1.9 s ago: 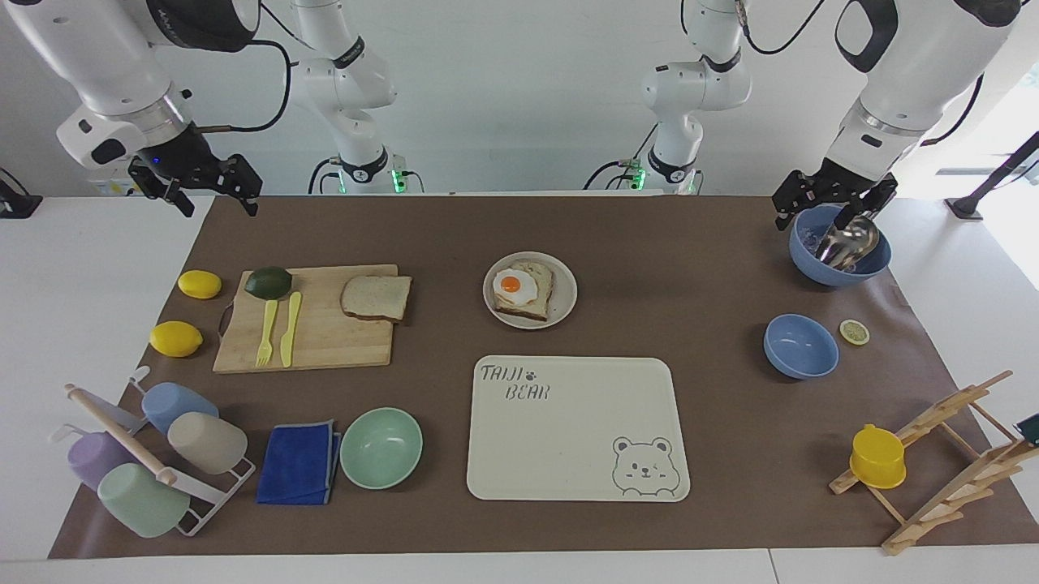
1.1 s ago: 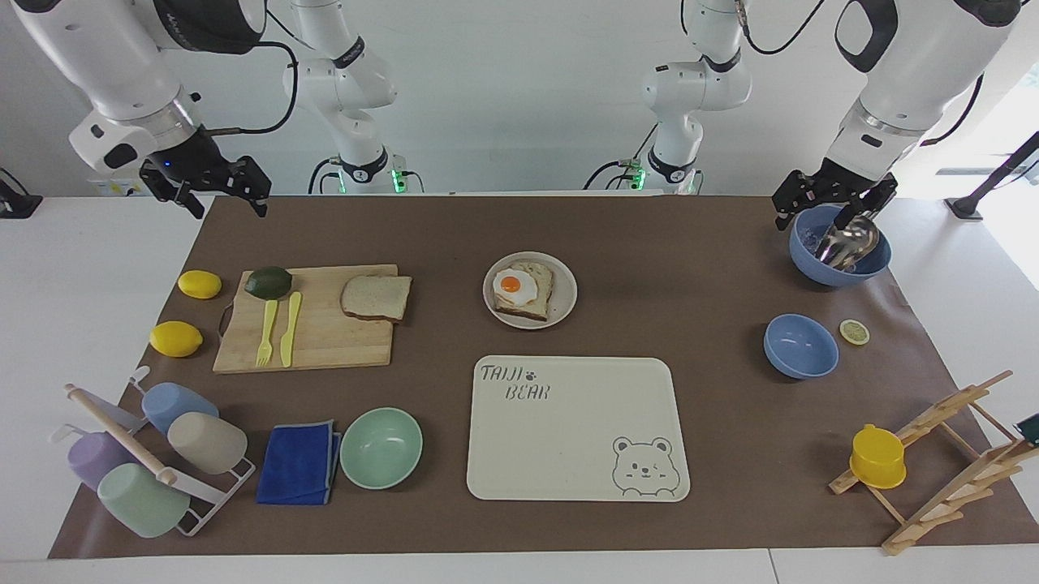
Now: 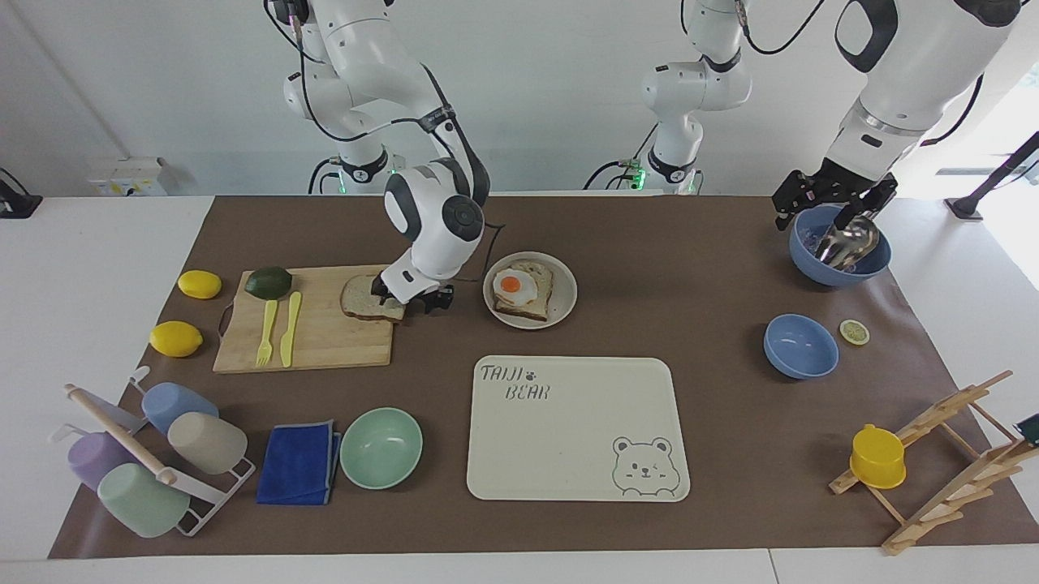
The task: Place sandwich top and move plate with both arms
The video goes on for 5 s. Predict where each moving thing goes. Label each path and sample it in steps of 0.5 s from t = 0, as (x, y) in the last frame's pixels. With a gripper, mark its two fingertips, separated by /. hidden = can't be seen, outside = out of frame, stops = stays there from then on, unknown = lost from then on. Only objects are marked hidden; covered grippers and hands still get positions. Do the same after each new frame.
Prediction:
plain bread slice: (377, 297) (375, 297) (369, 295) (432, 290) (508, 290) (521, 286) stops
robot's left gripper: (784, 225)/(840, 224) (784, 225)/(840, 224) (784, 225)/(840, 224) (784, 225)/(840, 224) (784, 225)/(840, 224) (786, 225)/(842, 223) (785, 225)/(840, 223) (717, 241)/(768, 241) (617, 275)/(659, 276) (589, 279)/(628, 281) (573, 281)/(605, 283)
robot's right gripper: (383, 302)/(424, 310) (371, 300)/(409, 308) (387, 297)/(399, 299) (448, 279)/(452, 280) (529, 282)/(533, 282) (540, 278)/(551, 278) (522, 269)/(567, 270) (368, 275)/(422, 281) (252, 220)/(309, 224) (236, 226)/(292, 228) (227, 227)/(284, 227)

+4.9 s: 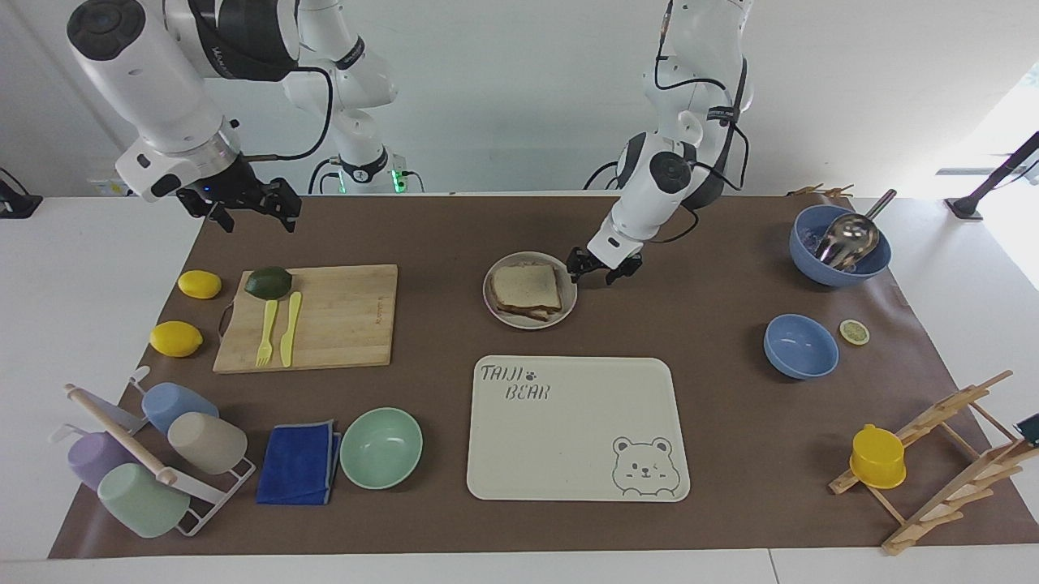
plain bread slice: (526, 286) (526, 286) (526, 286) (527, 285) (549, 294) (572, 366) (587, 414) (589, 423) stops
round plate with egg toast: (529, 290) (529, 290) (529, 290) (531, 289) (554, 298) (576, 368) (591, 416) (593, 425) stops
robot's left gripper: (575, 281)/(608, 282) (560, 282)/(589, 284) (562, 283)/(584, 284) (567, 286)/(572, 286) (602, 292)/(603, 292) (634, 356)/(635, 356) (644, 403)/(645, 403) (642, 407)/(644, 407) (657, 408)/(685, 402) (765, 322)/(811, 312) (777, 220)/(828, 214)
robot's right gripper: (232, 227)/(289, 227) (213, 223)/(270, 224) (211, 221)/(268, 222) (213, 220)/(271, 221) (215, 221)/(273, 221) (215, 221)/(273, 221) (216, 221)/(273, 221) (216, 221)/(273, 221) (216, 221)/(274, 221) (217, 221)/(274, 221) (227, 221)/(285, 220)

